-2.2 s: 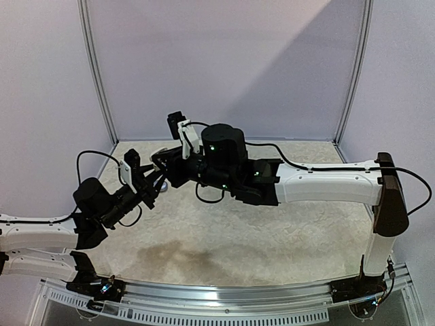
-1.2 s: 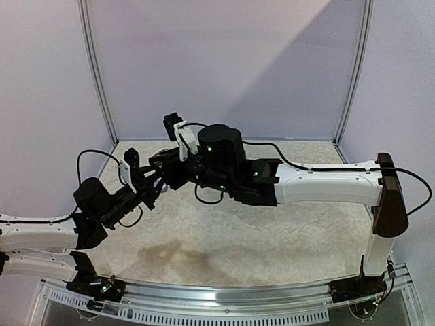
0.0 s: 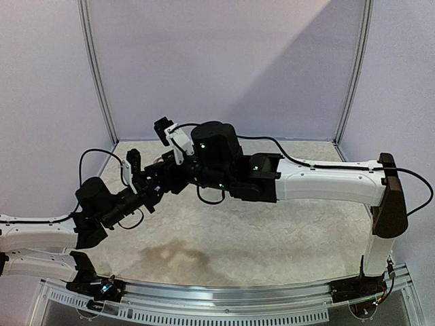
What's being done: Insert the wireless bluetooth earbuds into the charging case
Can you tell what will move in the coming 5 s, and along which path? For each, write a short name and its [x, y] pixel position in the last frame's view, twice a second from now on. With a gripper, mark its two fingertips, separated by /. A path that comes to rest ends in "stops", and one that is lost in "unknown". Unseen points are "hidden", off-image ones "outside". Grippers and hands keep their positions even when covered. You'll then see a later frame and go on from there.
white charging case: [162, 165] [165, 169] [171, 176] [177, 191] [191, 175] [195, 152] [192, 169] [189, 179] stops
black charging case: hidden [300, 174] hidden hidden hidden [300, 174] [300, 174] [299, 174] [299, 175] [281, 163] [232, 151]
robot's left gripper: [168, 171]/[172, 174] [171, 174]/[175, 177] [175, 179]/[179, 186] [180, 186]/[182, 194] [188, 179]/[190, 184] [193, 159]/[196, 158] [189, 177]/[192, 175] [184, 182]/[197, 169] [174, 178]/[192, 167] [172, 154]/[187, 148] [185, 155]/[193, 161]
robot's right gripper: [147, 169]/[164, 157] [151, 174]/[167, 158] [167, 125]/[186, 117] [171, 183]/[188, 174] [247, 147]/[270, 145] [293, 156]/[316, 160] [290, 169]/[311, 172] [289, 171]/[308, 175] [292, 174]/[304, 175] [288, 172]/[300, 170] [220, 168]/[228, 152]

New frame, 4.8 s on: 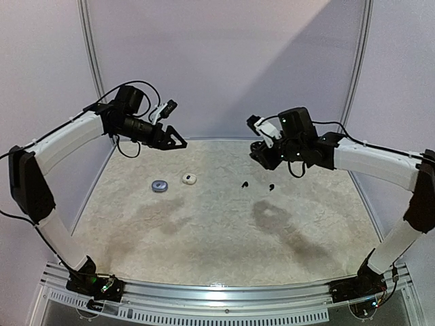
black charging case: [258, 148] [203, 154] [184, 150] [183, 149] [185, 159] [184, 152] [181, 151] [181, 150] [180, 149] [180, 149] [178, 147]
robot's left gripper: [174, 145]/[186, 145] [189, 151]/[194, 159] [193, 158]/[194, 164] [192, 160]/[192, 163] [182, 164]/[182, 169] [180, 154]/[180, 158] [181, 158]/[181, 161] [171, 159]/[170, 164] [177, 148]/[176, 155] stops
robot's right gripper: [253, 155]/[263, 146] [200, 177]/[207, 158] [188, 168]/[195, 149] [187, 173]/[197, 144] [201, 183]/[213, 147] [199, 178]/[218, 153] [215, 181]/[233, 169] [210, 170]/[222, 156] [204, 150]/[214, 135] [187, 161]/[192, 150] [183, 150]/[186, 143]

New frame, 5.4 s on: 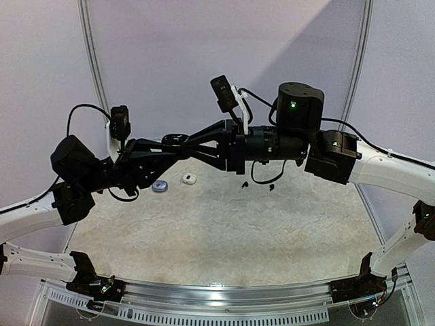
black charging case: [176, 146] [191, 153] [194, 156] [194, 163] [195, 166] [196, 168] [198, 173] [199, 177] [201, 179] [202, 176] [200, 173]
robot's left gripper: [178, 148]/[176, 155] [181, 164]/[178, 179] [190, 165]/[187, 181] [193, 167]/[189, 183] [194, 171]/[193, 178] [195, 170]/[194, 179] [196, 176]/[196, 186] [196, 183]/[196, 192] [198, 185]/[197, 193] [200, 183]/[200, 189] [198, 180]/[198, 186]
robot's right gripper: [181, 150]/[183, 145] [196, 158]/[197, 151] [201, 159]/[201, 151] [200, 164]/[201, 156] [200, 170]/[201, 162] [198, 172]/[203, 156] [196, 176]/[201, 162] [197, 171]/[203, 159] [197, 172]/[207, 157] [193, 169]/[204, 151] [251, 108]/[269, 110]

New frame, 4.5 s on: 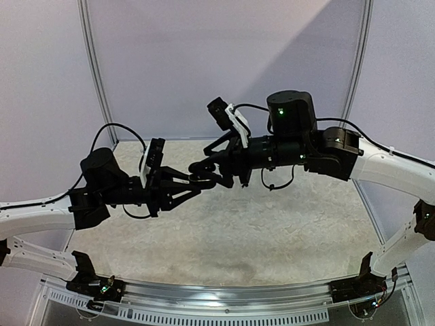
robot's right gripper: [193, 170]/[205, 152] [245, 109]/[262, 109] [278, 156]/[296, 158] [266, 177]/[279, 176] [268, 185]/[276, 185] [271, 189]/[280, 188] [274, 192]/[284, 189] [266, 183]/[278, 180] [265, 186]/[275, 183] [268, 186]/[274, 184] [269, 187]/[275, 184]

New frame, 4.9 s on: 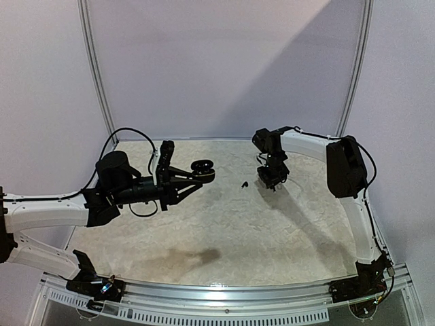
black charging case: [203, 171] [203, 171] [202, 167] [201, 164] [199, 158] [197, 156] [198, 158] [198, 158] [198, 158] [197, 157] [196, 154]
black earbud: [273, 187] [273, 187] [265, 168] [256, 149] [220, 144] [205, 150] [201, 153] [200, 154] [200, 154] [200, 153] [202, 146]
robot's left gripper: [199, 178]/[201, 183] [199, 178]/[201, 183] [199, 178]/[201, 183] [198, 170]/[200, 176] [195, 162]/[198, 169] [195, 163]/[197, 169] [195, 164]/[198, 171] [195, 165]/[198, 171] [195, 164]/[197, 170] stops
robot's right gripper: [269, 186]/[275, 184] [270, 188]/[276, 186] [271, 187]/[274, 186] [255, 152]/[259, 150] [219, 137]/[222, 133] [205, 149]/[207, 143] [203, 151]/[205, 145] [202, 153]/[205, 147] [203, 151]/[205, 146] [202, 151]/[205, 146] [201, 144]/[204, 138]

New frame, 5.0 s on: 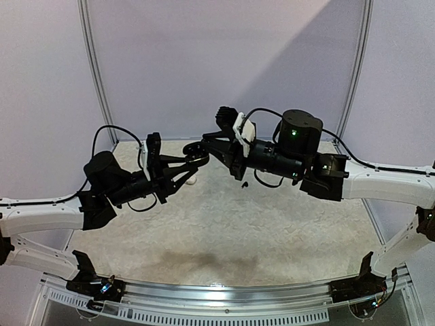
black earbud: [202, 145] [201, 144] [206, 139] [209, 135] [210, 134] [205, 144] [199, 149] stops
robot's right gripper: [201, 143]/[204, 138] [202, 140]/[204, 135] [205, 139]/[208, 134] [208, 133]/[211, 129] [210, 131]/[213, 127] [206, 144]/[208, 139] [203, 145]/[205, 140] stops

